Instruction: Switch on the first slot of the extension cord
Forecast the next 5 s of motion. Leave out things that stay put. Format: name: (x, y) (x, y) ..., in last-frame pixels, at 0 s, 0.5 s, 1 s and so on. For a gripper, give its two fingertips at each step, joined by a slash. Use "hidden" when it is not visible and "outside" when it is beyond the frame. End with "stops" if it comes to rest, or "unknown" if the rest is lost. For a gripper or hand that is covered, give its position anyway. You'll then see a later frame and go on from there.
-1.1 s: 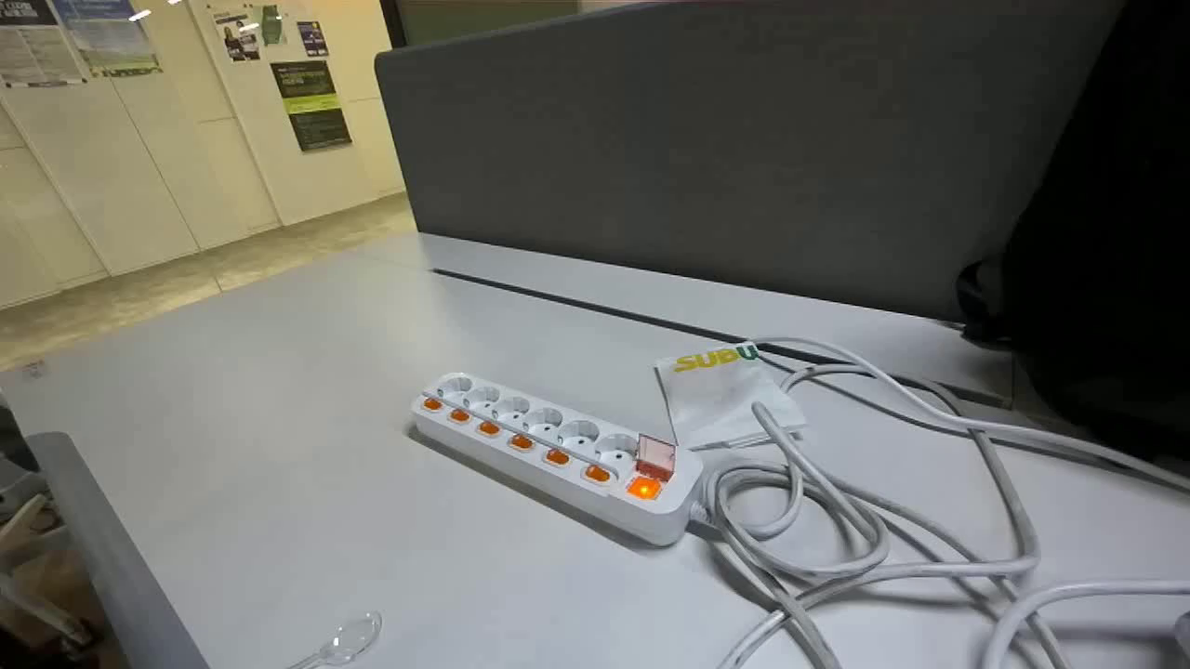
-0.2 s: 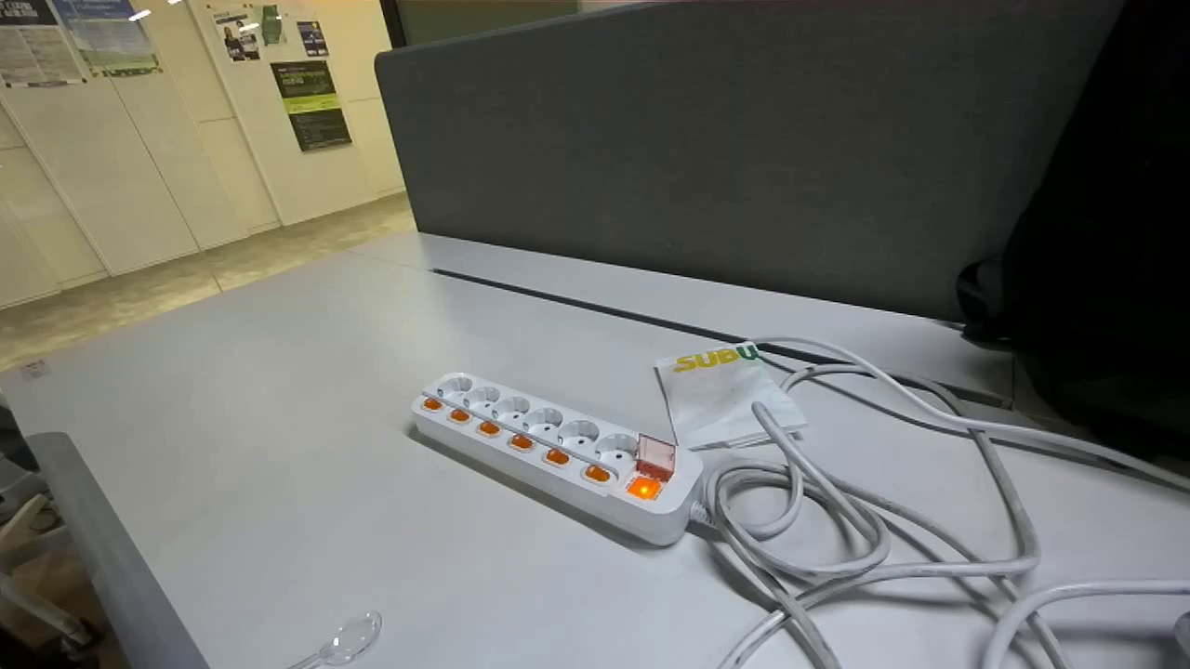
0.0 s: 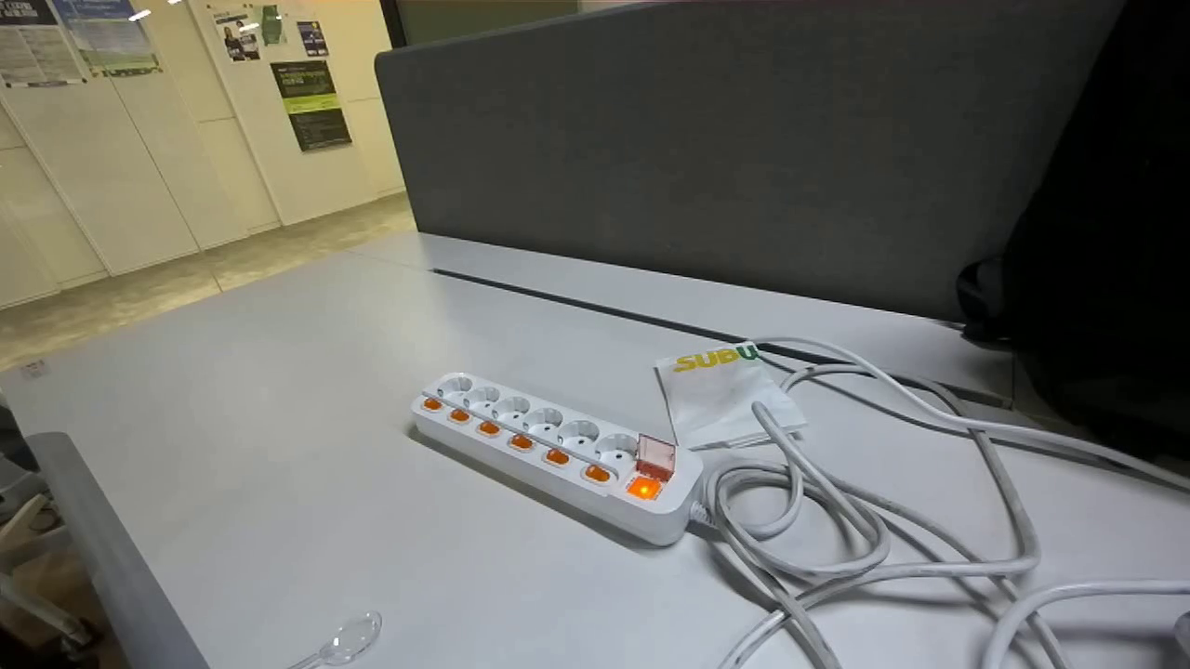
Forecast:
black robot gripper: outside outside (466, 203)/(542, 147) (583, 322)/(600, 324) (572, 366)/(585, 368) (560, 385)/(571, 387) (562, 404)/(573, 406) (564, 433)/(575, 435) (572, 461)/(583, 464) (583, 459)/(594, 461) (585, 459)/(596, 461)

